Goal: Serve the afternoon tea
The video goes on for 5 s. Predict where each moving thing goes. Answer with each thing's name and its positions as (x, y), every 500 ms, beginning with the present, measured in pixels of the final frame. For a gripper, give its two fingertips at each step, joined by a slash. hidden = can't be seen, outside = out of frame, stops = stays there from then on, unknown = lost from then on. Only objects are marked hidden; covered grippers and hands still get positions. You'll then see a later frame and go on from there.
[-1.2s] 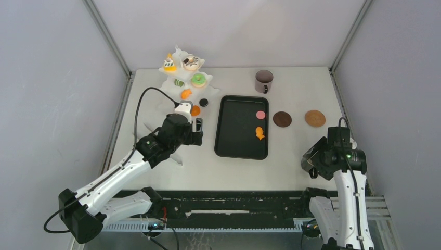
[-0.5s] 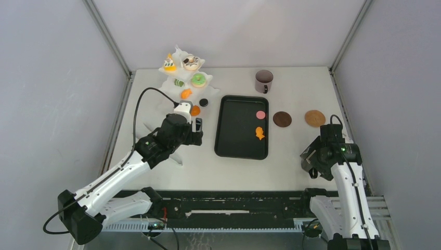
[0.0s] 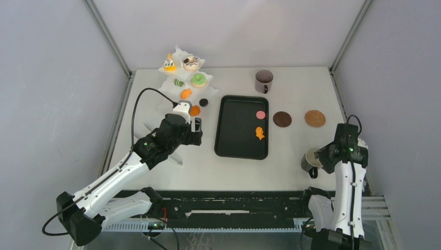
black mug with cream interior: (312, 161) (312, 160) (312, 161) (311, 159) (311, 159) (309, 158) (316, 136) (322, 116) (322, 112) stops
robot's right gripper: (317, 158)/(323, 167) (319, 156)/(324, 164) (319, 156)/(326, 166) (319, 153)/(326, 164) (318, 158)/(323, 167) (316, 164)/(318, 166) (322, 144)/(322, 144) (330, 120)/(330, 120) (330, 117)/(330, 117) (327, 116)/(328, 118) (325, 94)/(333, 103)

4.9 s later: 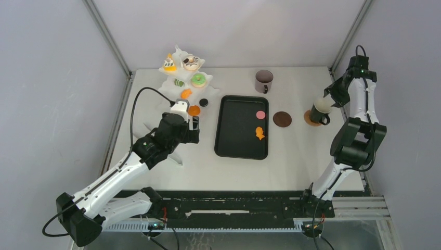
mauve mug: (264, 81) (264, 81) (264, 81) (264, 81) (266, 80) (276, 81) (285, 103) (283, 105) (283, 111) stops
robot's left gripper: (180, 127)/(198, 130) (182, 128)/(200, 130) (184, 120)/(203, 123) (180, 120)/(199, 123) (176, 119)/(196, 122) (176, 119)/(196, 122) (179, 119)/(198, 122) (179, 119)/(198, 122) (180, 119)/(199, 122) stops
robot's right gripper: (325, 97)/(332, 105) (287, 73)/(301, 77) (262, 88)/(277, 88) (261, 90)/(272, 90) (266, 88)/(266, 88) (279, 84)/(280, 84) (285, 115)/(287, 115) (283, 115)/(285, 115) (284, 120)/(286, 120) (283, 120)/(285, 120) (281, 122)/(290, 124)

